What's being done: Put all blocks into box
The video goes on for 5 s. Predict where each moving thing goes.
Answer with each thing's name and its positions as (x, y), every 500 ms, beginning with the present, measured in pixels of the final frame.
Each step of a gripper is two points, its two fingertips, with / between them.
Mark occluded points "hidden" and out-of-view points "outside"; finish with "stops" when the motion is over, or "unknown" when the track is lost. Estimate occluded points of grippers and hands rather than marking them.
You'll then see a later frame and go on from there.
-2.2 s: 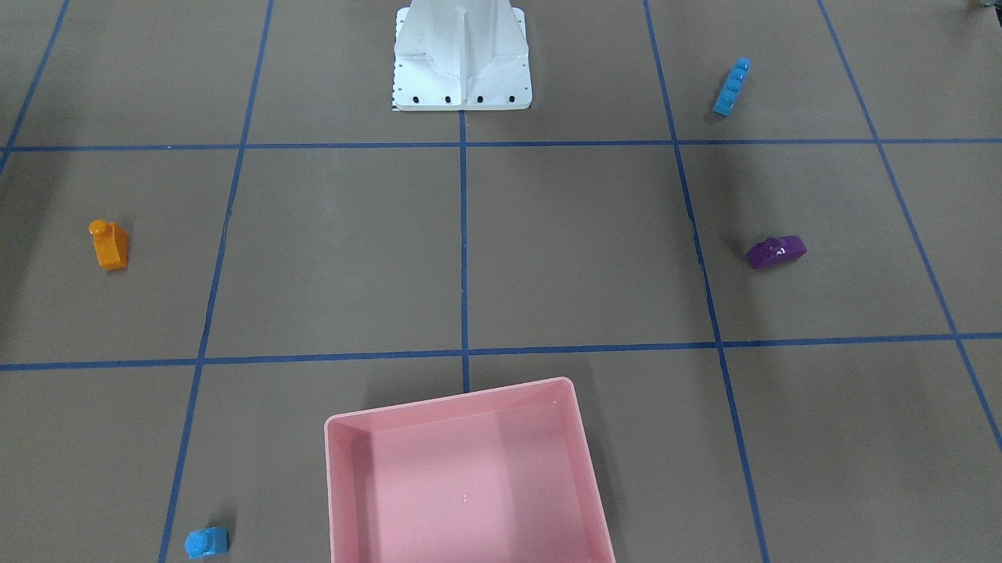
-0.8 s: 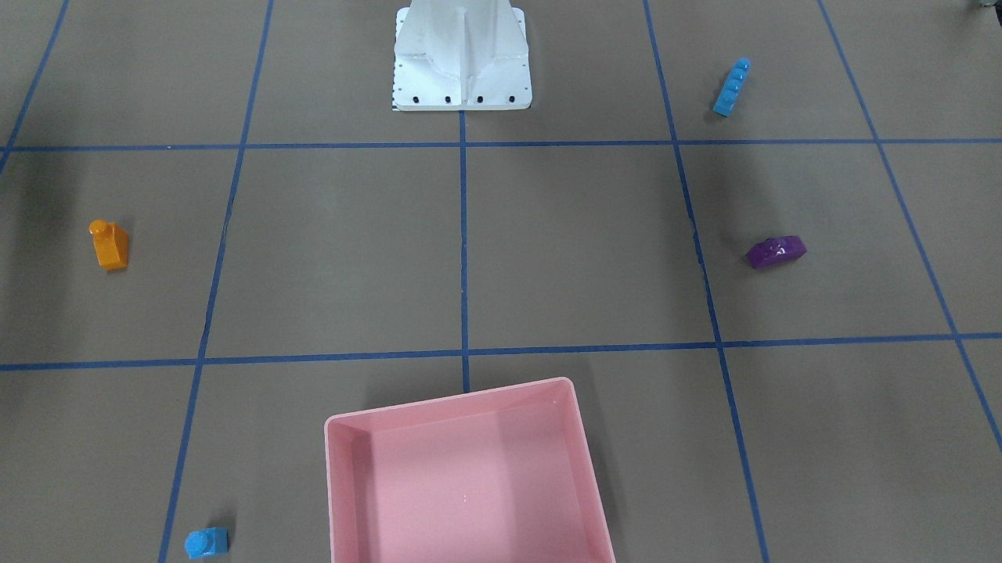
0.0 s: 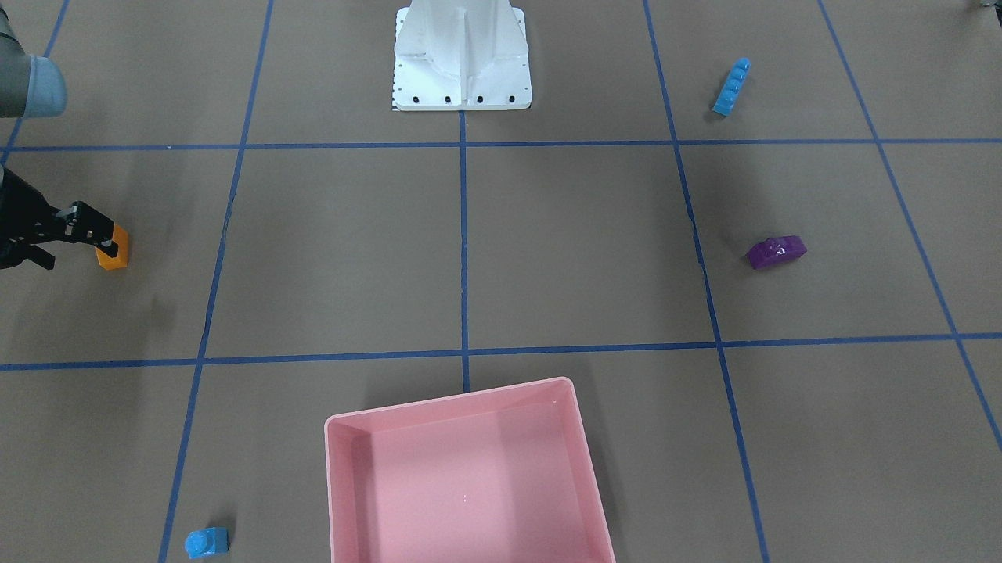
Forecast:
orange block: (110, 246) (110, 246) (104, 245) (89, 242) (94, 248) (131, 264) (214, 312) (311, 372) (350, 435) (387, 492) (410, 498)
robot's left gripper: outside outside outside outside outside/(970, 248) (926, 249)/(865, 230) (890, 247)/(833, 217) (860, 247)/(807, 216) (828, 244)/(779, 214) (823, 247)/(775, 217) (817, 252)/(771, 222)
robot's right gripper: (114, 252)/(55, 263) (136, 233)/(80, 243) (136, 230)/(94, 237) (105, 236)/(84, 239) (85, 227)/(65, 231) (124, 247)/(101, 250) (243, 286)/(217, 286) (325, 354)/(298, 352) (372, 435)/(343, 434) (415, 483)/(387, 485) (434, 485)/(405, 488)

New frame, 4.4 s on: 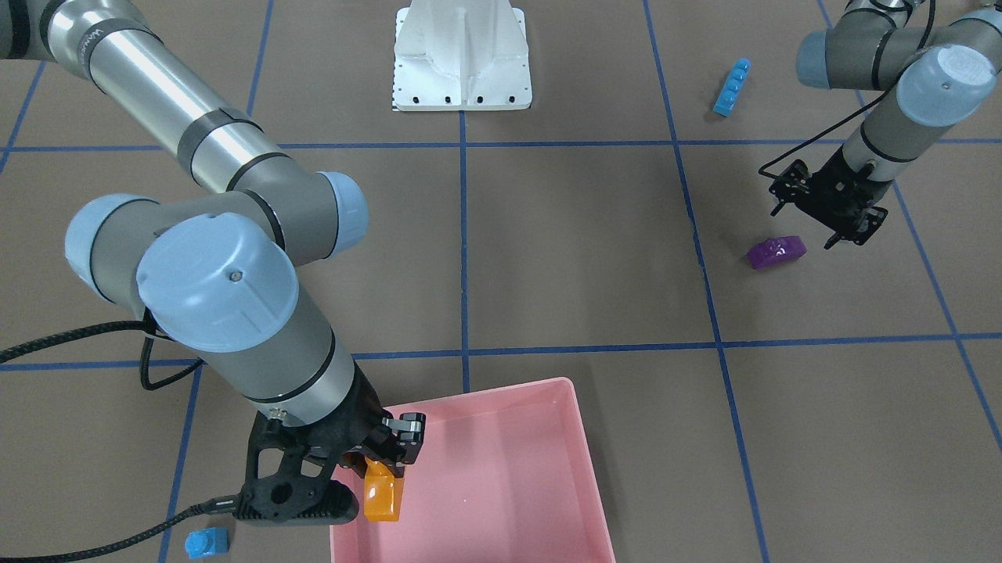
orange block: (384, 491) (407, 497) (431, 504) (441, 508) stops
purple block: (777, 250) (777, 250) (777, 250) (775, 249) (772, 247) (754, 243) (727, 247) (702, 266) (643, 345) (601, 404) (586, 432)
robot's left gripper: (823, 246)/(775, 216) (819, 252)/(772, 222) (798, 257)/(753, 228) (793, 268)/(750, 239) (776, 259)/(758, 248) (754, 241)/(736, 232) (735, 254)/(714, 245) (696, 283)/(669, 275) (627, 378)/(598, 372) (602, 413)/(572, 407) (596, 466)/(566, 462)
robot's right gripper: (410, 481)/(381, 482) (433, 485)/(405, 488) (455, 481)/(385, 489) (431, 463)/(350, 470) (303, 475)/(212, 485) (165, 500)/(66, 522) (206, 501)/(118, 524) (213, 498)/(134, 519) (211, 518)/(133, 538) (234, 526)/(159, 546) (230, 526)/(176, 540)

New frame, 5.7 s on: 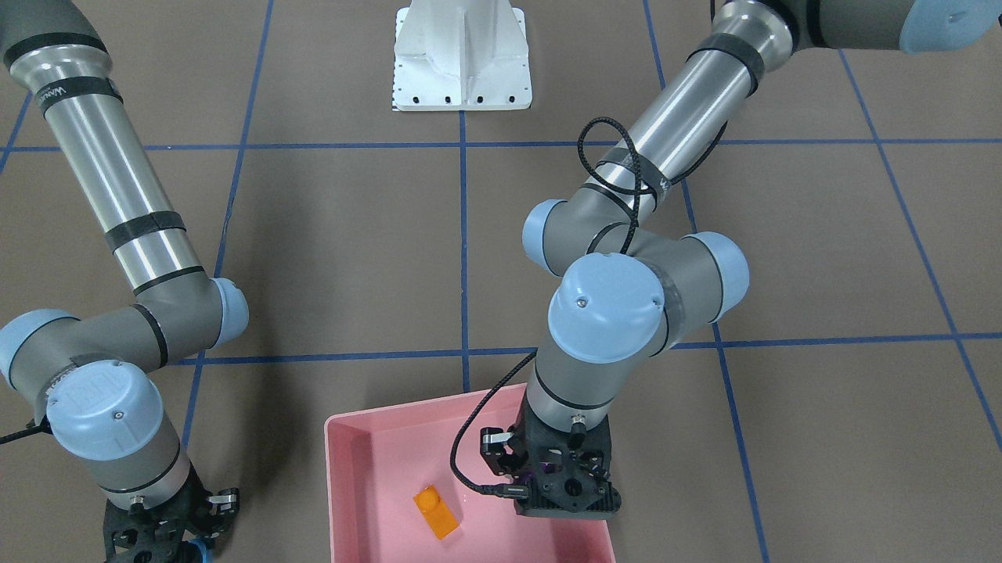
small blue block: (196, 547) hidden hidden hidden hidden hidden hidden (379, 549) stops
robot's left gripper: (545, 485)/(518, 484) (519, 467)/(491, 466) (547, 466)/(474, 465) (605, 436)/(522, 431) (731, 357)/(653, 347) (811, 266)/(741, 256) (824, 176)/(761, 168) (794, 134)/(739, 126) (775, 107)/(725, 100) (760, 96)/(713, 89) (753, 99)/(709, 91)
robot's right gripper: (210, 540)/(182, 547) outside outside outside (409, 535)/(380, 542) (450, 511)/(381, 526) (440, 471)/(359, 483) (307, 398)/(227, 404) (172, 316)/(96, 321) (119, 261)/(42, 264) (94, 241)/(18, 246)

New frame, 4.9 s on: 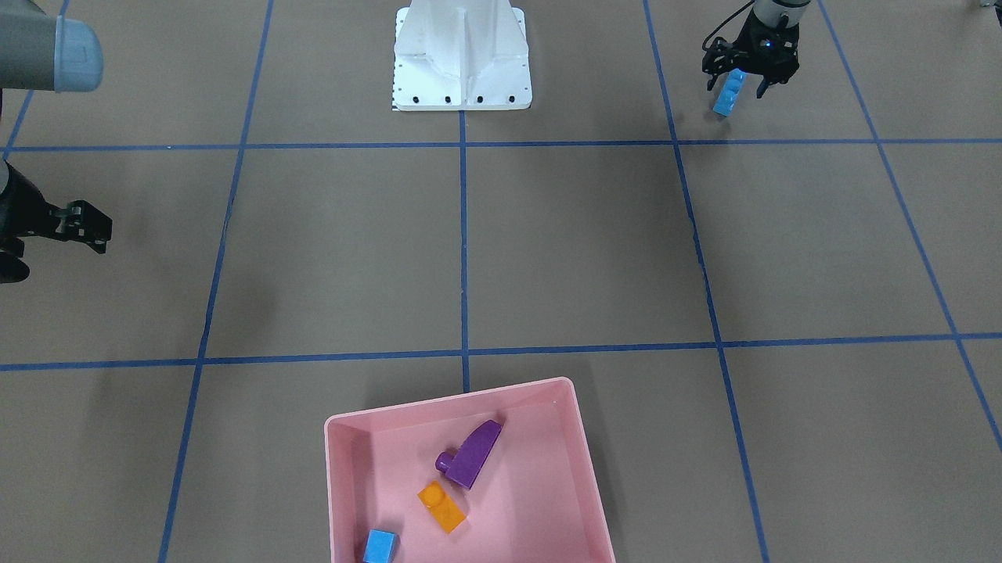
long blue block: (731, 86) (731, 86) (724, 72) (716, 55) (698, 84) (674, 135) (645, 189) (592, 259) (571, 320) (569, 371) (568, 421)
robot's left gripper: (754, 97)/(709, 90) (749, 97)/(707, 89) (732, 92)/(715, 88) (724, 66)/(708, 61) (698, 70)/(682, 64) (669, 134)/(651, 128) (660, 196)/(640, 191) (607, 267)/(583, 265) (584, 331)/(560, 330) (587, 351)/(563, 351) (573, 435)/(549, 438)
robot's right gripper: (102, 247)/(26, 251) (82, 229)/(7, 234) (60, 216)/outside (4, 189)/outside outside outside outside outside outside outside outside

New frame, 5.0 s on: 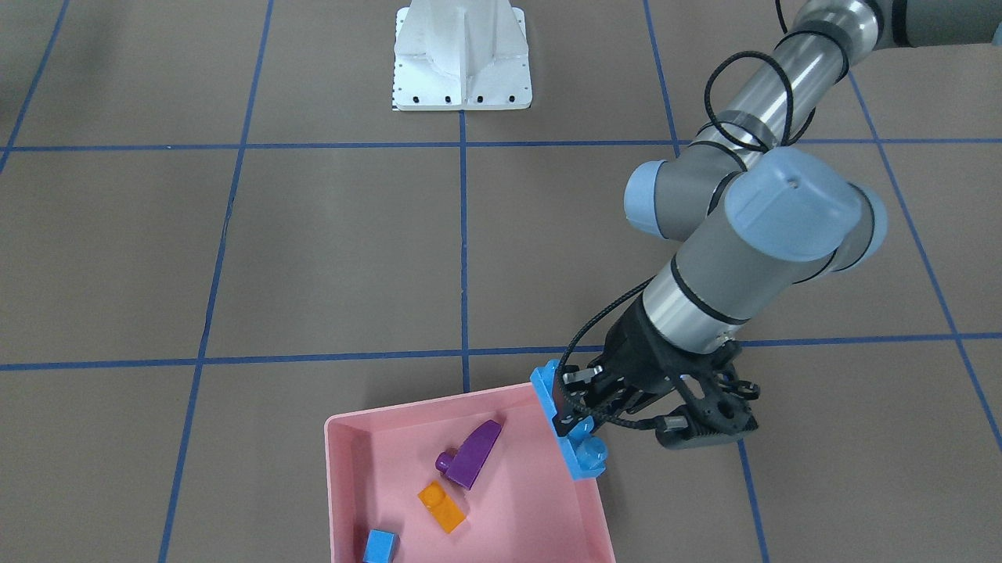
orange block: (441, 507) (438, 509) (434, 510) (428, 516) (418, 525) (412, 532) stops
long blue block: (568, 421) (523, 451) (478, 481) (455, 500) (452, 507) stops
green block: hidden hidden hidden hidden hidden hidden hidden (68, 278) (188, 344) (309, 409) (395, 455)
robot's left gripper: (574, 435)/(551, 437) (508, 464)/(484, 468) (496, 465)/(458, 471) (494, 451)/(424, 460) (508, 410)/(440, 418) (589, 390)/(527, 399) (744, 377)/(681, 382) (882, 374)/(813, 374) (954, 364)/(880, 357) (980, 357)/(906, 347) (984, 353)/(911, 342)
robot's right gripper: outside outside outside outside outside outside outside (92, 293)/(55, 301) (292, 403)/(258, 410) (385, 461)/(356, 467) (428, 472)/(400, 479)

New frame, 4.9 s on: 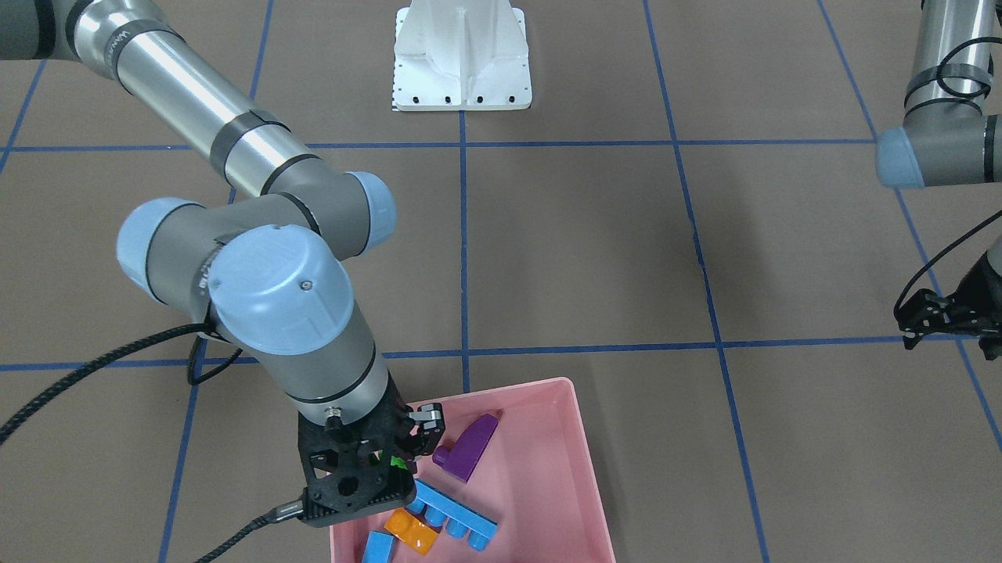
robot's left gripper: (984, 353)/(910, 342) (989, 352)/(916, 342) outside/(966, 337) outside outside outside outside outside stops
robot's right gripper: (424, 470)/(396, 477) (432, 477)/(384, 488) (371, 458)/(284, 476) (137, 397)/(46, 423) outside outside outside outside outside outside outside

